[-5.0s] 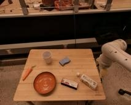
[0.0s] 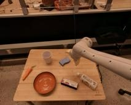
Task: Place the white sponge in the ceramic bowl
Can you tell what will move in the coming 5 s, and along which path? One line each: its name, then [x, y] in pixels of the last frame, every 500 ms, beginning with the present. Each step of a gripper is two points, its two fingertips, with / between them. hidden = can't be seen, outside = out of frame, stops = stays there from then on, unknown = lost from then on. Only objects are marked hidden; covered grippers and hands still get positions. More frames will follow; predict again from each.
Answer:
robot's right gripper: [75, 64]/[66, 53] [74, 63]/[64, 53] [74, 62]/[63, 53] [73, 61]/[62, 53] [72, 62]/[62, 54] [71, 63]/[61, 55] [70, 65]/[60, 57] [69, 65]/[59, 58] [69, 66]/[59, 59] [69, 66]/[59, 60] [69, 67]/[59, 60]

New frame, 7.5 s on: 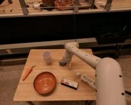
robot's right gripper: [68, 68]/[58, 63] [64, 67]/[60, 65] [62, 65]/[61, 64] [59, 66]/[59, 66] [56, 68]/[56, 68] [57, 69]/[52, 68] [70, 66]/[58, 63] [79, 62]/[66, 60] [75, 57]/[63, 56] [72, 58]/[60, 57] [67, 61]/[56, 60]

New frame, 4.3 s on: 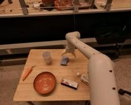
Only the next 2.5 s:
pale blue sponge: [65, 61] [65, 61] [64, 61] [63, 61] [62, 61] [61, 61]
robot's right gripper: [74, 57]/[63, 56] [68, 60]/[56, 59] [67, 62]/[56, 61] [64, 62]/[58, 62] [60, 61]/[59, 61] [58, 61]/[57, 61]

